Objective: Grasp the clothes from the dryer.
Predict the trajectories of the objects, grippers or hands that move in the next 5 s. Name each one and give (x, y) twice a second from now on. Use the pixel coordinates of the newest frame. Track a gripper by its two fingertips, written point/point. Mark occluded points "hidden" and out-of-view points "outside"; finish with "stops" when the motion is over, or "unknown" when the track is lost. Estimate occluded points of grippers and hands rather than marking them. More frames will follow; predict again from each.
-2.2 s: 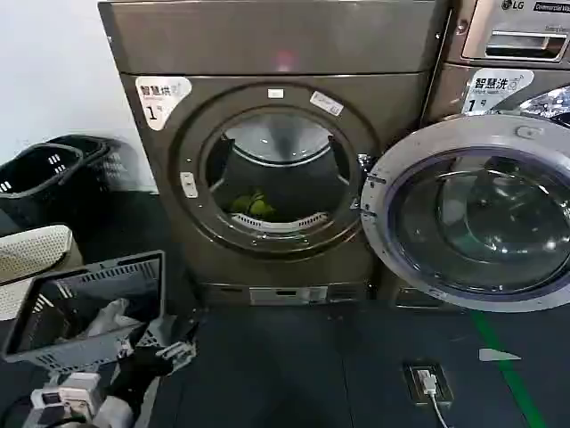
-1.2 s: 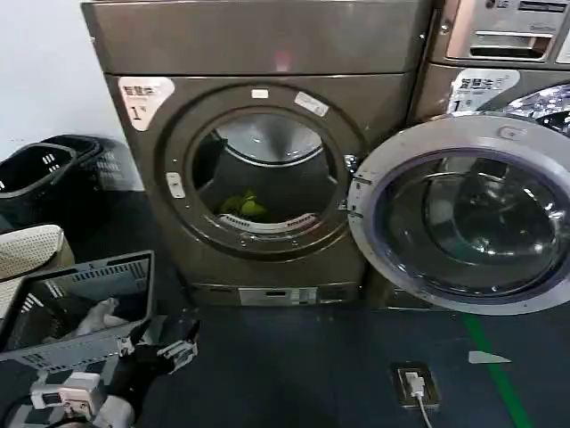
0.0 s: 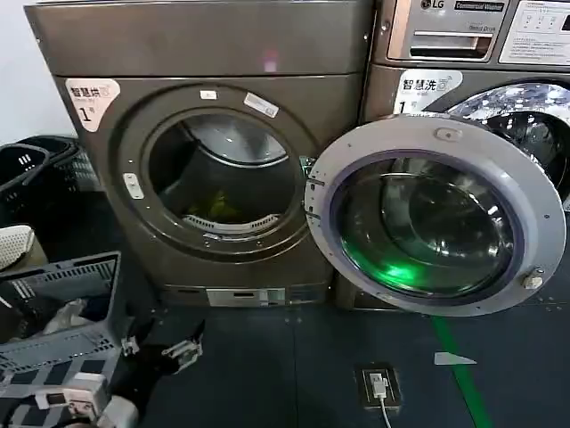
yellow-green cloth: (214, 209) (214, 210) (211, 215) (205, 223) (201, 233) (197, 245) (194, 253) (193, 258) (193, 258) (193, 258) hidden
robot's left gripper: (167, 306)/(203, 308) (170, 303)/(206, 305) (173, 301)/(208, 304) (175, 297)/(210, 301) (179, 296)/(214, 301) (182, 296)/(217, 301) (190, 289)/(223, 295) (204, 248)/(235, 252) (225, 210)/(253, 213) (232, 182)/(258, 184) (235, 162)/(260, 164)

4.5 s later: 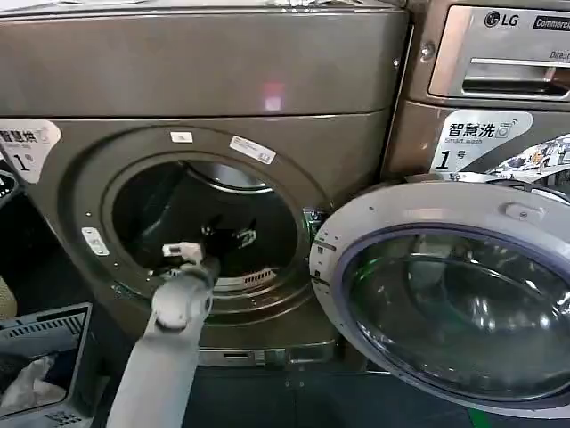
robot's left gripper: (232, 184)/(258, 186) (235, 163)/(260, 165) (239, 165)/(262, 170) (266, 181)/(283, 197) (266, 204)/(272, 225) (249, 214)/(246, 237) (239, 221)/(233, 243) (249, 231)/(244, 253) (252, 245)/(247, 267) (246, 260)/(246, 260) (247, 263)/(247, 263)

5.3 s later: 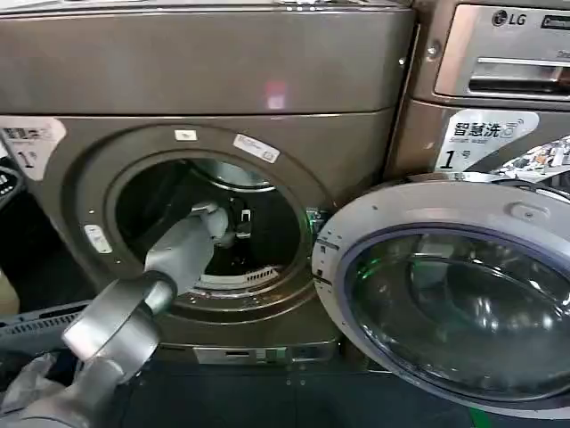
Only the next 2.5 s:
yellow-green cloth: (210, 255) (248, 239) (254, 221) (251, 216) (244, 215) (240, 214)
robot's left gripper: (257, 256)/(257, 256) (271, 217)/(271, 217) (264, 181)/(264, 181) (247, 152)/(247, 152) (229, 155)/(229, 155) (231, 165)/(231, 165)

